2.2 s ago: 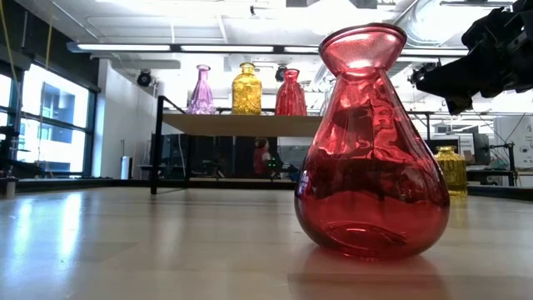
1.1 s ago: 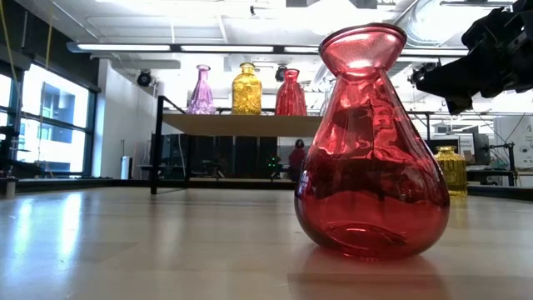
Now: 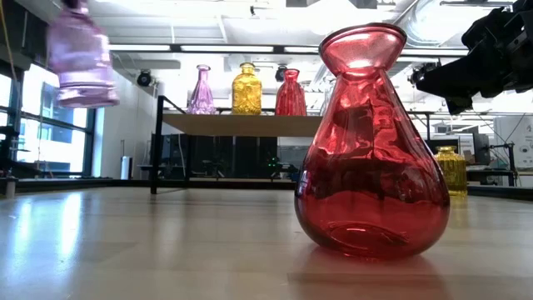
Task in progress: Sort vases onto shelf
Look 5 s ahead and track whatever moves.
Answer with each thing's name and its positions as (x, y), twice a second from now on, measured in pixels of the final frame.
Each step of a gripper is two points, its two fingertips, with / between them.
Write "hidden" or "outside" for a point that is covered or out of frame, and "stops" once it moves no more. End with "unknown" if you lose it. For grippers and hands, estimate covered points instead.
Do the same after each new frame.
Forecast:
ribbed purple glass bottle vase: (82, 57) (148, 58) (187, 73) (198, 83) (195, 84) (192, 85) (190, 86) (190, 87) (189, 88) (192, 88) (194, 89)
robot's left gripper: (72, 7)/(71, 6) (139, 19)/(139, 19) (181, 40)/(180, 40) (193, 50)/(192, 50) (191, 54)/(191, 53) (190, 56)/(189, 56) (187, 61)/(187, 61) (190, 61)/(189, 60) (195, 61)/(193, 60) (197, 68)/(196, 67) (196, 68)/(195, 67)

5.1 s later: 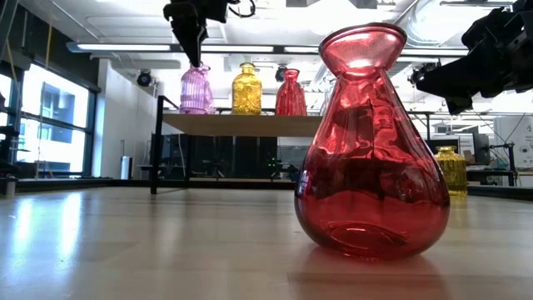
robot's left gripper: (197, 68)/(196, 67) (198, 68)/(196, 67) (197, 67)/(195, 66) (197, 67)/(196, 67) (200, 58)/(199, 57) (190, 37)/(190, 34) (153, 12)/(154, 7) (124, 16)/(123, 7) outside (105, 9)/outside (96, 41)/(76, 27)

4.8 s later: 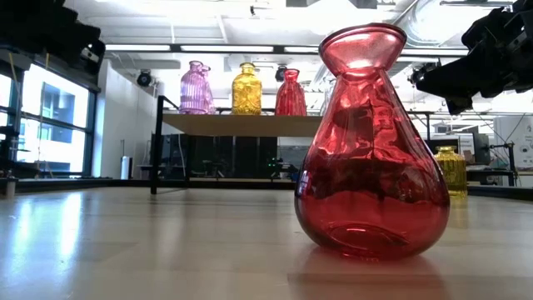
robot's left gripper: (97, 31)/(77, 17) (96, 45)/(76, 32) (99, 61)/(81, 50) (106, 64)/(90, 54) (115, 68)/(102, 60) (126, 64)/(117, 54) (128, 61)/(121, 51) (130, 64)/(125, 53) (132, 65)/(127, 55) (134, 68)/(131, 59) (134, 68)/(131, 59)
robot's right gripper: (422, 80)/(417, 87) (422, 80)/(417, 87) (422, 80)/(417, 87) (419, 68)/(415, 77) (411, 70)/(410, 81) (410, 63)/(410, 75) (409, 68)/(409, 80) (420, 12)/(416, 25) outside outside outside

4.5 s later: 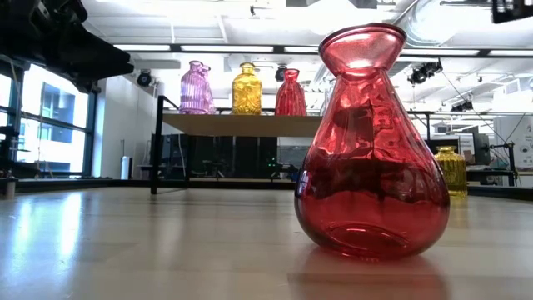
rounded wavy purple glass vase: hidden hidden hidden hidden hidden hidden hidden hidden hidden (475, 80) (364, 46)
robot's left gripper: (134, 68)/(131, 59) (134, 68)/(131, 59) (134, 68)/(131, 59) (134, 67)/(131, 59) (134, 68)/(131, 59) (134, 67)/(131, 59) (134, 67)/(131, 58) (135, 46)/(130, 34) (133, 38)/(125, 25) (135, 45)/(122, 28) (144, 32)/(128, 10)
robot's right gripper: outside outside outside outside outside outside outside outside outside (462, 18)/(462, 18) outside

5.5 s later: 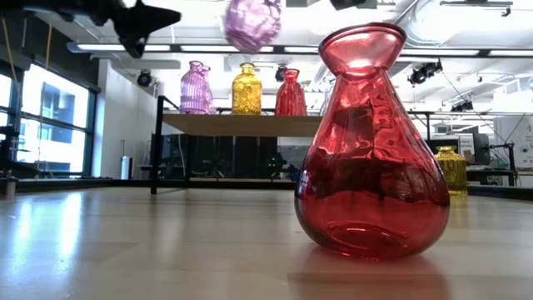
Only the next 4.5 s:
rounded wavy purple glass vase: (254, 12) (214, 4) (218, 5) (228, 9) (229, 11) (231, 15) (231, 29) (217, 39) (201, 47) (184, 56)
robot's left gripper: (180, 15)/outside outside outside outside outside outside (262, 8)/outside (256, 27)/(258, 17) (206, 15)/(210, 8) (191, 38)/(198, 34)

